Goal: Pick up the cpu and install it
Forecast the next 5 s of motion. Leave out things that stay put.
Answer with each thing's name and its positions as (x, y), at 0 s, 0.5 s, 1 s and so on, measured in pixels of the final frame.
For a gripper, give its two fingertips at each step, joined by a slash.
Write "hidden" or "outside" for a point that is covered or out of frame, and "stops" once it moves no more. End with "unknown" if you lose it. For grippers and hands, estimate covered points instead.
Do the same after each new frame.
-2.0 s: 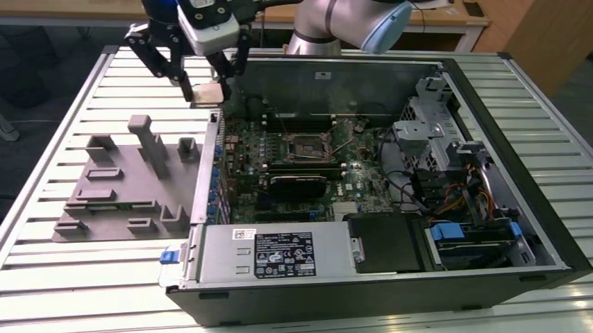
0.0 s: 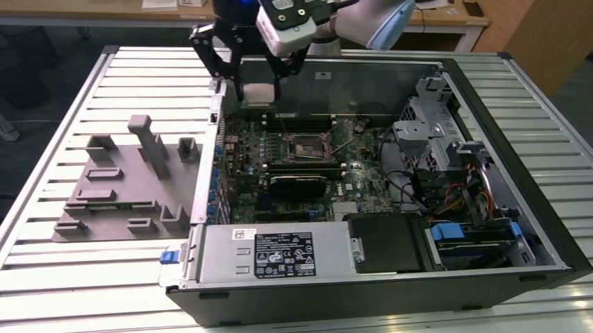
silver square CPU chip: (258, 94) (270, 94) (278, 95) (284, 97) (289, 100) (296, 103) (302, 106) (308, 109) (314, 112) (320, 115) (324, 117)
gripper: (274, 96)/(242, 97) (287, 96)/(255, 97) (295, 97)/(263, 98) (300, 99)/(269, 100) (305, 102)/(274, 103) (309, 106)/(279, 107) (315, 109)/(285, 110) (321, 112)/(292, 113) (328, 114)/(298, 115) (334, 116)/(305, 117) (338, 118)/(309, 119)

